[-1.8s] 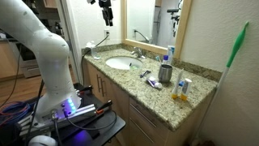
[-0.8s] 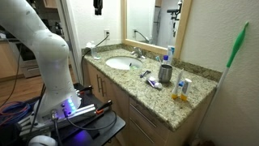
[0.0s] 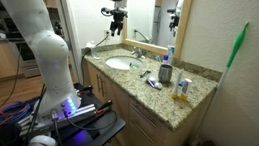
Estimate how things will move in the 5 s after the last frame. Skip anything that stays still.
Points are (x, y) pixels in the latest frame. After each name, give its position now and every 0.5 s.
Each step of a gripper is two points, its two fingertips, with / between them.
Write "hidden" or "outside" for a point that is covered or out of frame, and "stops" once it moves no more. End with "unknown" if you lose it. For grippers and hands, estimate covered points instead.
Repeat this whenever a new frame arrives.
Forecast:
gripper: (113, 37)/(118, 35) (118, 52)/(125, 52) (121, 55)/(128, 54) (125, 61)/(132, 61) (127, 63)/(134, 63) (129, 67)/(136, 66) (128, 67)/(135, 67) (129, 68)/(135, 67) (130, 70)/(136, 68) (130, 71)/(136, 70) (130, 72)/(137, 70)

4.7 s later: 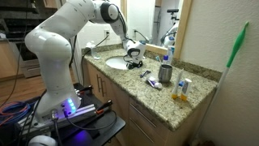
green soap pump bottle: (133, 69) (132, 69) (131, 69) (129, 69) (127, 69) (129, 69) (132, 66) (133, 58) (129, 49) (125, 44) (115, 45)
gripper: (130, 72)/(137, 71) (130, 72)/(136, 70) (130, 71)/(135, 69) (130, 71)/(134, 70) (128, 71)/(131, 70) (130, 71)/(134, 70) (132, 68)/(136, 67) (132, 59)/(137, 57) (126, 51)/(132, 49) (121, 45)/(129, 45) (110, 46)/(120, 47)

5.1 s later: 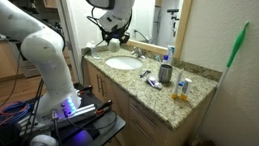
green soap pump bottle: (113, 45) (123, 51) (133, 56) (134, 62) (133, 68) (133, 74) stops
gripper: (109, 46)/(119, 47) (119, 49)/(129, 51) (130, 57)/(137, 59) (130, 60)/(138, 62) (130, 72)/(138, 73) (129, 75)/(141, 76) (129, 73)/(142, 72) (119, 67)/(135, 65) (124, 58)/(140, 55) (117, 33)/(131, 30) (116, 35)/(130, 33)

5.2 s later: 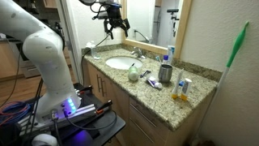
gripper: (114, 39)/(127, 37) (114, 41)/(127, 39) (123, 52)/(135, 50) (122, 54)/(134, 52) (122, 59)/(134, 58) (126, 61)/(137, 60) (128, 62)/(140, 61) (128, 65)/(139, 64) (127, 68)/(138, 68) (128, 70)/(139, 70) (129, 71)/(137, 71)

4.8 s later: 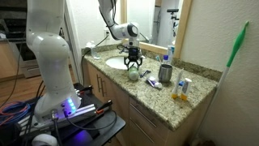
green soap pump bottle: (134, 73) (134, 73) (134, 65) (129, 56) (121, 47) (113, 38) (110, 35) (108, 30) (107, 28) (111, 28) (118, 32)
gripper: (129, 71)/(137, 71) (129, 71)/(137, 71) (130, 64)/(138, 64) (124, 52)/(132, 50) (119, 47)/(127, 45) (108, 35)/(114, 33) (104, 32)/(110, 31) (103, 26)/(109, 26) (103, 25)/(109, 25) (107, 24)/(113, 25) (115, 30)/(121, 30)

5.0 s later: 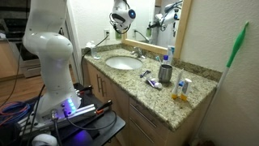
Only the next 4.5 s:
green soap pump bottle: (118, 32) (121, 32) (122, 40) (124, 43) (127, 46) (129, 47) stops
gripper: (115, 30)/(121, 30) (118, 30)/(124, 30) (119, 37)/(124, 38) (121, 39)/(127, 40) (124, 43)/(129, 44) (126, 45)/(131, 45) (125, 45)/(132, 45) (125, 44)/(132, 45) (123, 41)/(130, 43) (116, 33)/(125, 36)

